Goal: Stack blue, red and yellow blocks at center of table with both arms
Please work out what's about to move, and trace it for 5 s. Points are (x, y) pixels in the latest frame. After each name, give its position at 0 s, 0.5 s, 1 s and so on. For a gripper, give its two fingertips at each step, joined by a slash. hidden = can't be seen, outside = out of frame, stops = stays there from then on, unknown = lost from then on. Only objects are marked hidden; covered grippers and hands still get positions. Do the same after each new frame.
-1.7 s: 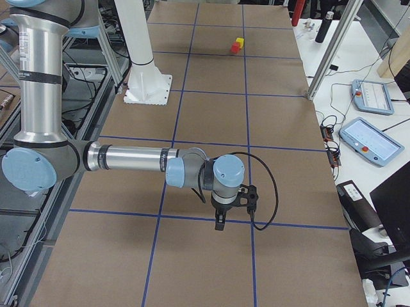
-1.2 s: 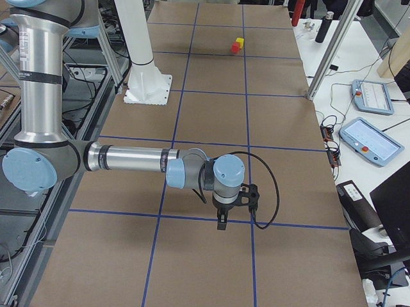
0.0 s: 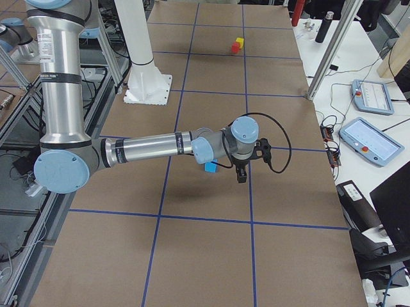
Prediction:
blue block: (211, 166) (211, 166) (211, 166) (211, 166) (211, 166) (211, 166) (213, 165) (219, 155) (225, 134) (231, 110) (236, 88)
robot's right gripper: (236, 159)/(240, 179) (225, 148)/(231, 165) (216, 150)/(221, 166) (212, 146)/(224, 158) (207, 153)/(222, 162) (205, 158)/(220, 167) (207, 162)/(218, 169) (214, 154)/(221, 162) (233, 113)/(237, 122) (236, 83)/(236, 91) (234, 82)/(233, 89)

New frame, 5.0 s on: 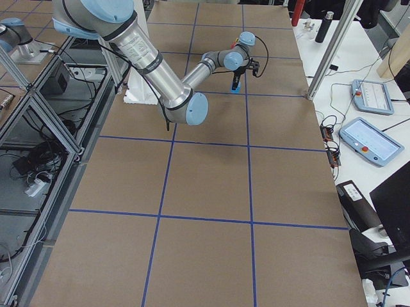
robot's left gripper: outside outside outside outside (230, 1)/(234, 7) (232, 20)/(239, 25) (232, 31)/(241, 37) (231, 36)/(240, 42) (228, 41)/(237, 47) stops
robot's right gripper: (234, 82)/(233, 89) (232, 83)/(231, 89) (231, 82)/(230, 91) (240, 71)/(238, 83) (247, 80)/(245, 93) (251, 87)/(249, 100) (252, 90)/(250, 103) (252, 91)/(250, 104) stops

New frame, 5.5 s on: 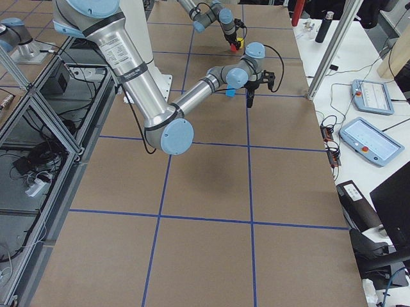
robot's left gripper: (230, 43)/(237, 48) (233, 41)/(238, 45) (231, 33)/(235, 38) (226, 47)/(227, 52) (224, 64)/(222, 70) (226, 76)/(225, 81) (229, 77)/(227, 82) (233, 77)/(231, 83) (232, 79)/(230, 85) stops
robot's right gripper: (250, 94)/(249, 107) (250, 94)/(249, 107) (250, 93)/(249, 106) (250, 94)/(249, 107) (250, 94)/(250, 108) (252, 96)/(251, 110) (254, 102)/(254, 116) (255, 105)/(256, 119) stops

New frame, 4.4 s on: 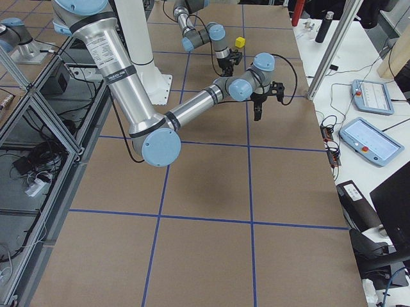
robot's left gripper: (231, 80)/(228, 85) (231, 77)/(228, 85) (238, 56)/(235, 64) (246, 22)/(240, 30) (249, 22)/(242, 29) (249, 27)/(243, 34) (245, 33)/(239, 40) (243, 35)/(237, 42) (240, 39)/(236, 44) (239, 39)/(236, 43) (239, 35)/(237, 39)

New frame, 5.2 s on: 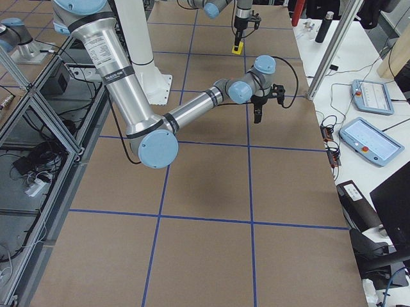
yellow block: (238, 48) (238, 62) (238, 74) (237, 75) stops
robot's left gripper: (237, 45)/(235, 49) (239, 64)/(238, 69) (236, 72)/(235, 77) (235, 73)/(234, 78) (235, 68)/(233, 77) (240, 50)/(238, 57) (251, 19)/(247, 27) outside outside stops
robot's right gripper: (256, 107)/(256, 122) (255, 109)/(256, 123) (255, 108)/(256, 123) (255, 108)/(256, 123) (256, 108)/(257, 123) (258, 108)/(259, 123) (265, 97)/(267, 113) (247, 144)/(251, 162) (223, 184)/(223, 206) (216, 192)/(213, 215) (209, 198)/(205, 221)

